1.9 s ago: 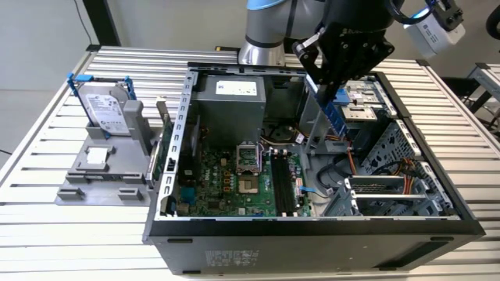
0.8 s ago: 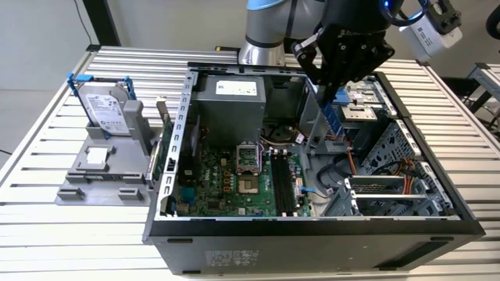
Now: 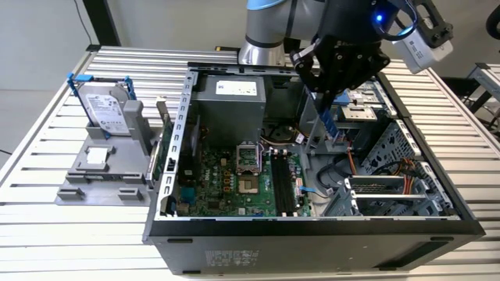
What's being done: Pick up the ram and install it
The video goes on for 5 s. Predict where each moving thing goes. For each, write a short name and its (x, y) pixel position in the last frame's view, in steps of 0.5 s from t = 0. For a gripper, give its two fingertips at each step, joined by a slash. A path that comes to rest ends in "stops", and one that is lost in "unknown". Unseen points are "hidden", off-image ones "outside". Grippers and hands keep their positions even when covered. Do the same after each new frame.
blue RAM stick: (323, 110) (321, 114) (319, 119) (317, 123) (316, 127) (314, 130) (313, 133) (312, 133) (312, 133) (311, 136) (310, 138)
gripper: (322, 107)/(322, 107) (320, 112)/(320, 112) (319, 116)/(319, 116) (318, 120)/(318, 120) (316, 124)/(316, 124) (315, 128)/(315, 128) (313, 131)/(313, 131) (313, 132)/(313, 132) (313, 132)/(313, 132) (312, 134)/(312, 134) (311, 136)/(311, 136)

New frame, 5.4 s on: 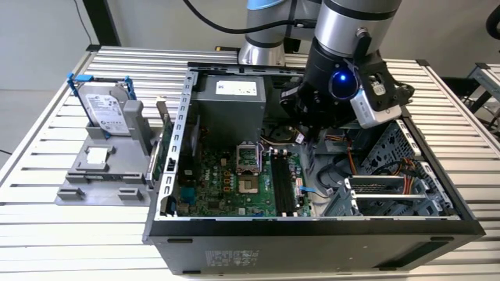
blue RAM stick: (309, 140) (308, 143) (307, 144) (307, 144) (307, 145) (306, 147) (305, 150) (304, 152) (302, 155) (301, 158) (299, 162)
gripper: (310, 138)/(310, 138) (309, 142)/(309, 142) (308, 144)/(308, 144) (307, 144)/(307, 144) (307, 144)/(307, 144) (306, 147)/(306, 147) (305, 149)/(305, 149) (303, 151)/(303, 151) (302, 154)/(302, 154) (300, 158)/(300, 158) (299, 161)/(299, 161)

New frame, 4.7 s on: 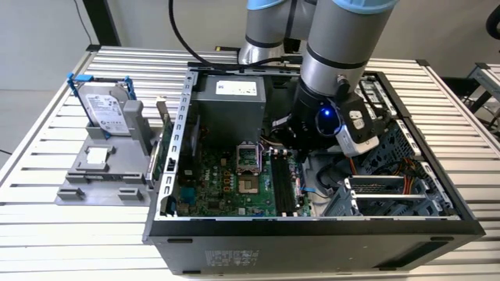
blue RAM stick: (300, 159) (299, 163) (297, 167) (296, 170) (295, 173) (295, 174) (294, 175) stops
gripper: (300, 159)/(300, 159) (298, 163)/(298, 163) (298, 166)/(298, 166) (297, 170)/(297, 170) (296, 172)/(296, 172) (294, 173)/(294, 173) (294, 174)/(294, 174) stops

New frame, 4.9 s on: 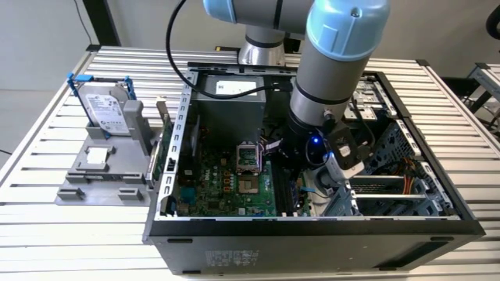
gripper: (292, 177)/(292, 177) (292, 177)/(292, 177) (292, 178)/(292, 178) (292, 178)/(292, 178) (292, 179)/(292, 179) (291, 179)/(291, 179) (291, 180)/(291, 180) (291, 180)/(291, 180) (313, 177)/(271, 177) (315, 174)/(271, 173) (318, 167)/(273, 166)

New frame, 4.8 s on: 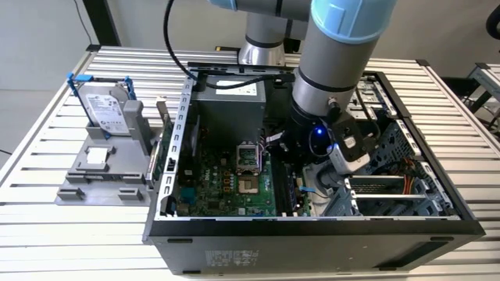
gripper: (317, 170)/(272, 169) (319, 165)/(274, 164) (319, 164)/(274, 164) (295, 168)/(295, 168) stops

